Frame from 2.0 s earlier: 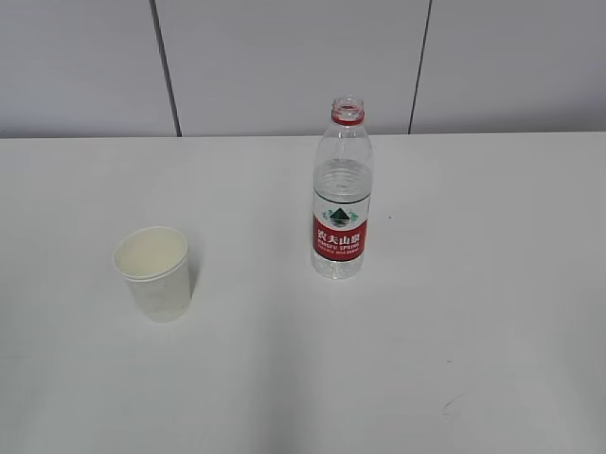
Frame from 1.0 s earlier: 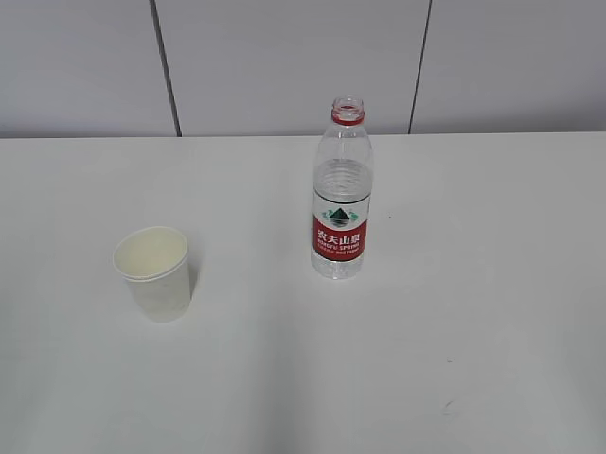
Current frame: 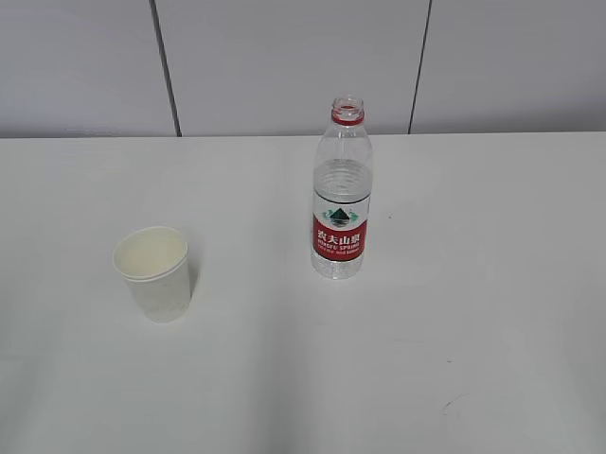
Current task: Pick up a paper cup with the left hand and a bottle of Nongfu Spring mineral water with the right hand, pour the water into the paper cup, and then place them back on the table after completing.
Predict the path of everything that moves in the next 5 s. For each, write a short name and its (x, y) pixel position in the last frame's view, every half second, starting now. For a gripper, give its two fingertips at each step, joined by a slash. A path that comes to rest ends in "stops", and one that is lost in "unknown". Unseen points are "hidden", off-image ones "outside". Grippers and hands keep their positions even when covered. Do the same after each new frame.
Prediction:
robot's left gripper: outside outside outside outside outside outside outside outside outside outside/(36, 236) (16, 246)/(71, 256)
robot's right gripper: outside outside outside outside outside outside outside outside (538, 228)/(597, 196) (487, 227)/(536, 197) (461, 226)/(505, 197)

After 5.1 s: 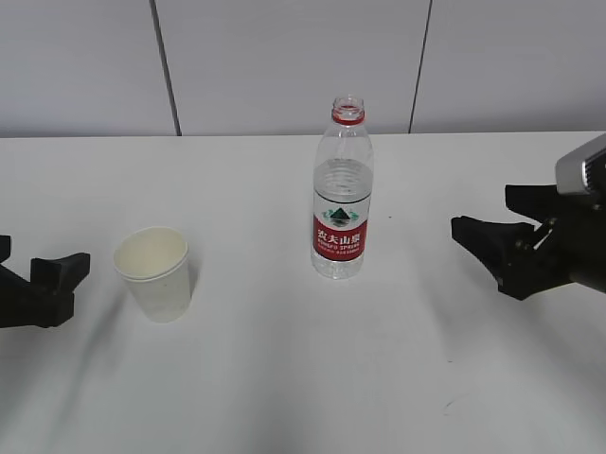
white paper cup: (154, 273) (154, 273) (154, 273) (154, 273) (154, 273) (154, 272) (154, 271) (154, 271) (155, 271) (158, 266) (161, 261)
clear water bottle with red label: (342, 191) (342, 191) (342, 191) (342, 191) (342, 191) (342, 191) (342, 191) (342, 191) (341, 191) (337, 185) (332, 179)
robot's left gripper: (22, 250)/(76, 260) (51, 292)/(99, 314) (93, 339)/(133, 362) (126, 311)/(162, 333) (144, 274)/(179, 294) (149, 277)/(175, 291) (149, 277)/(175, 291) (149, 277)/(175, 291) (149, 277)/(175, 291) (152, 261)/(178, 276) (156, 261)/(181, 277)
robot's right gripper: (456, 227)/(500, 198) (440, 249)/(479, 221) (427, 234)/(464, 204) (426, 235)/(463, 204) (425, 234)/(461, 203) (403, 233)/(436, 204) (345, 229)/(375, 200) (327, 230)/(357, 199) (311, 219)/(336, 192) (314, 217)/(335, 194) (314, 208)/(331, 179)

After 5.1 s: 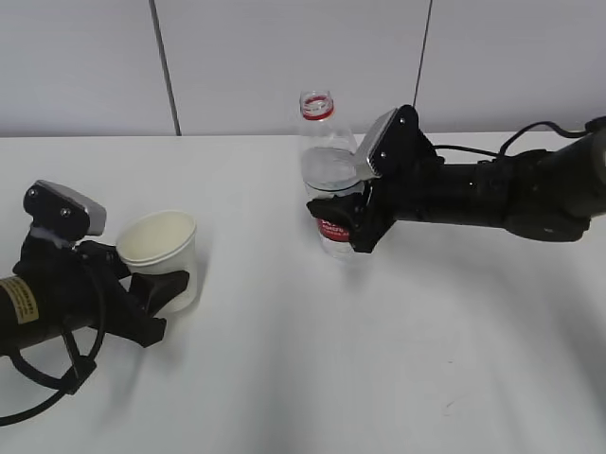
white paper cup: (162, 260) (191, 260) (200, 256) (208, 244) (209, 258) (211, 257) (210, 259) (206, 255) (208, 251) (214, 253) (218, 260)
clear water bottle with red label: (331, 178) (284, 165) (274, 150) (271, 146) (270, 145) (272, 155) (275, 155) (277, 155) (278, 155) (280, 156) (283, 156)
robot's left gripper: (157, 264)/(181, 279) (187, 263)/(209, 278) (195, 260)/(216, 277) (206, 243)/(226, 260) (204, 260)/(223, 280) (208, 256)/(225, 277) (207, 258)/(224, 278) (201, 260)/(219, 279) (205, 250)/(224, 269) (214, 250)/(232, 270) (215, 263)/(232, 283)
robot's right gripper: (312, 204)/(328, 174) (279, 194)/(289, 158) (275, 173)/(279, 134) (275, 169)/(273, 130) (278, 168)/(269, 129) (285, 168)/(273, 131) (291, 163)/(278, 127) (295, 160)/(281, 125) (296, 160)/(281, 125) stops

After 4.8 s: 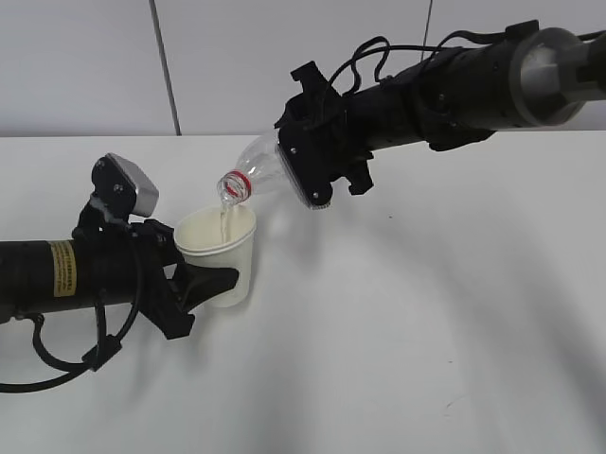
white paper cup: (218, 255) (219, 269) (219, 270) (219, 270) (219, 270) (219, 270) (218, 271) (217, 269) (212, 256) (202, 241) (200, 236)
clear water bottle with red label: (282, 156) (285, 156) (285, 156) (286, 155) (286, 155) (286, 155) (287, 155) (287, 156) (282, 157) (292, 148) (325, 152)
robot's left gripper: (215, 255)/(232, 275) (216, 267)/(232, 288) (216, 268)/(233, 289) (216, 268)/(233, 289) (216, 268)/(232, 289) (216, 268)/(232, 290) (216, 269)/(232, 290) (215, 269)/(231, 290) (207, 251)/(226, 270) (199, 239)/(219, 257) (195, 234)/(216, 251)
robot's right gripper: (299, 157)/(281, 124) (302, 155)/(284, 123) (303, 154)/(285, 122) (304, 154)/(285, 122) (304, 154)/(285, 122) (304, 154)/(285, 122) (304, 153)/(285, 122) (305, 152)/(286, 121) (298, 170)/(289, 134) (285, 175)/(296, 144) (323, 170)/(337, 149)

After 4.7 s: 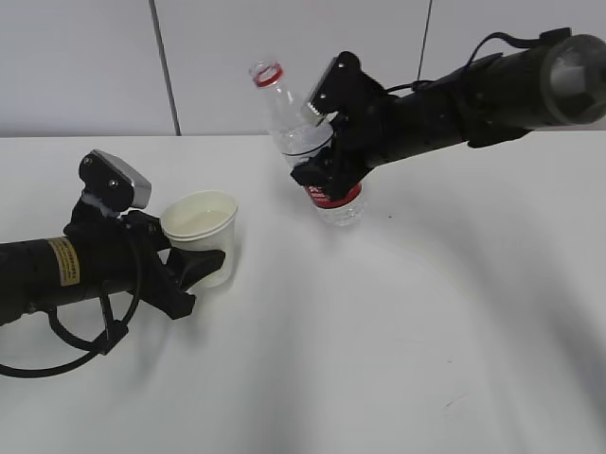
clear water bottle with red label: (312, 148) (335, 156) (348, 163) (347, 170) (342, 177) stops
robot's left gripper: (198, 238)/(219, 256) (197, 238)/(218, 253) (205, 234)/(226, 249) (202, 242)/(223, 258) (202, 246)/(223, 263) (185, 243)/(218, 266) (162, 252)/(198, 276) (128, 242)/(168, 264) (47, 205)/(95, 216) (30, 168)/(78, 179) outside/(39, 176)
robot's right gripper: (302, 173)/(316, 147) (328, 185)/(341, 165) (329, 181)/(345, 160) (319, 198)/(335, 177) (317, 200)/(333, 178) (314, 218)/(332, 185) (363, 209)/(376, 176) (393, 185)/(415, 155) (458, 152)/(495, 142) (537, 127)/(584, 119) (577, 158)/outside

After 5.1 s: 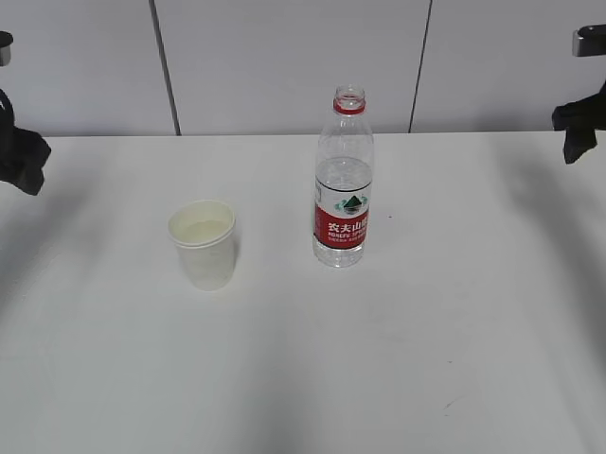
robot's left gripper: outside/(31, 178) outside/(19, 189) outside outside outside outside stops
robot's right gripper: (576, 155)/outside (578, 145)/outside (600, 134)/outside outside outside outside stops

